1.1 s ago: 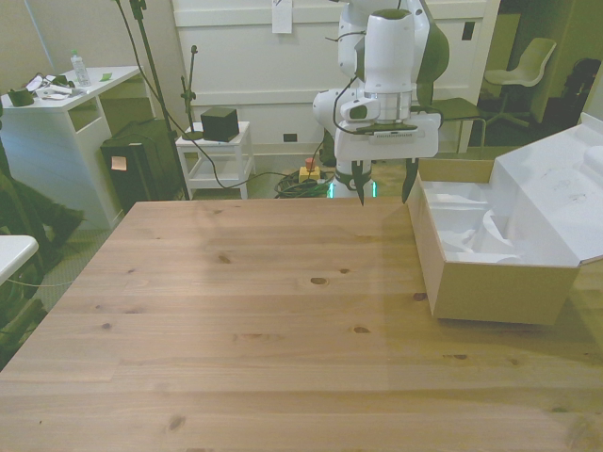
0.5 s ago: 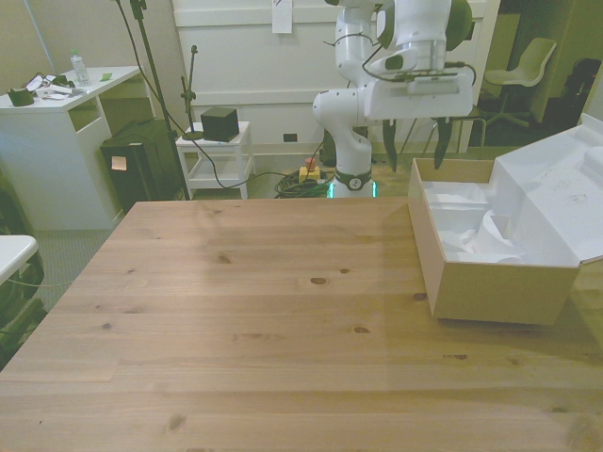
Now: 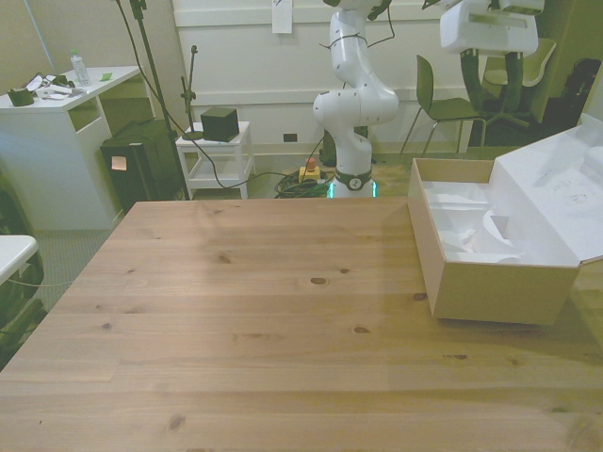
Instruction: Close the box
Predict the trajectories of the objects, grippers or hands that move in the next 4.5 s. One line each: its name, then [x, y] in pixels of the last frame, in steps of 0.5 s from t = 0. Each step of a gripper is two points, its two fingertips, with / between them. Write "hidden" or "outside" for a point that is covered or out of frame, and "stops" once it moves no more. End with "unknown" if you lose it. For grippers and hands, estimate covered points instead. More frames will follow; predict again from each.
brown cardboard box with hinged lid: [513, 224] [513, 224] [513, 224] [513, 224] [513, 224] [513, 224] [513, 224] [498, 225] [490, 233] [490, 236]
gripper: [487, 101]/[519, 101] [546, 76]/[563, 83] [601, 83]/[598, 96] outside outside outside outside [580, 85]/[582, 110] [393, 127]/[422, 142] [337, 163]/[376, 166]

